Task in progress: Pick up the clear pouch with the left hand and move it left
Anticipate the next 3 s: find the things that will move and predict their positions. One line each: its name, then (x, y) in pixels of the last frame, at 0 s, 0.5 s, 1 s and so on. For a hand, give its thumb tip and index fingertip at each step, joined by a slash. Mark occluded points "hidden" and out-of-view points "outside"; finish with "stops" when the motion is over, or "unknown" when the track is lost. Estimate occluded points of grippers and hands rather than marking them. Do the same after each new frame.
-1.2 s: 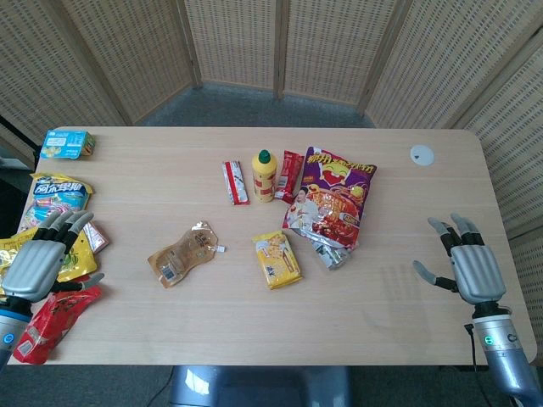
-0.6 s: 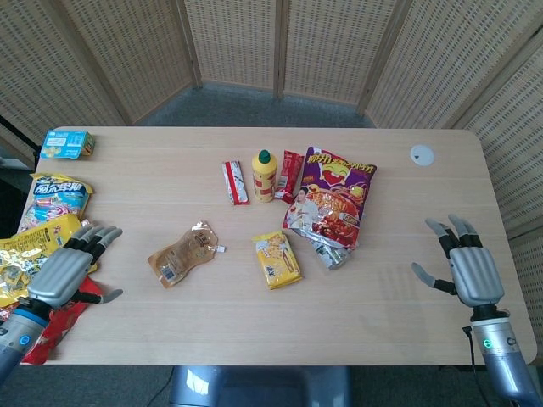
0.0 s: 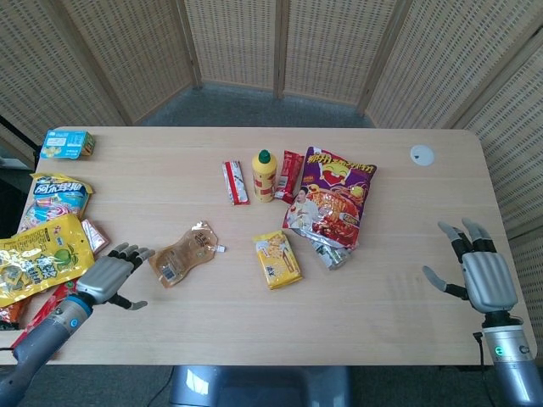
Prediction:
clear brownish spouted pouch: (186, 254) (186, 254) (186, 253) (187, 255) (187, 254) (181, 234) (157, 196)
left robot hand: (146, 303)/(154, 252) (165, 284)/(175, 235) (174, 279)/(188, 230) (179, 276)/(192, 237) (184, 268)/(194, 239) (182, 248)/(189, 219) (159, 213)/(163, 180)
right robot hand: (424, 268)/(440, 223) (438, 269)/(455, 224) (445, 269)/(463, 225) (450, 269)/(468, 225) (453, 269)/(472, 225) (451, 269)/(469, 224) (443, 271)/(457, 226)

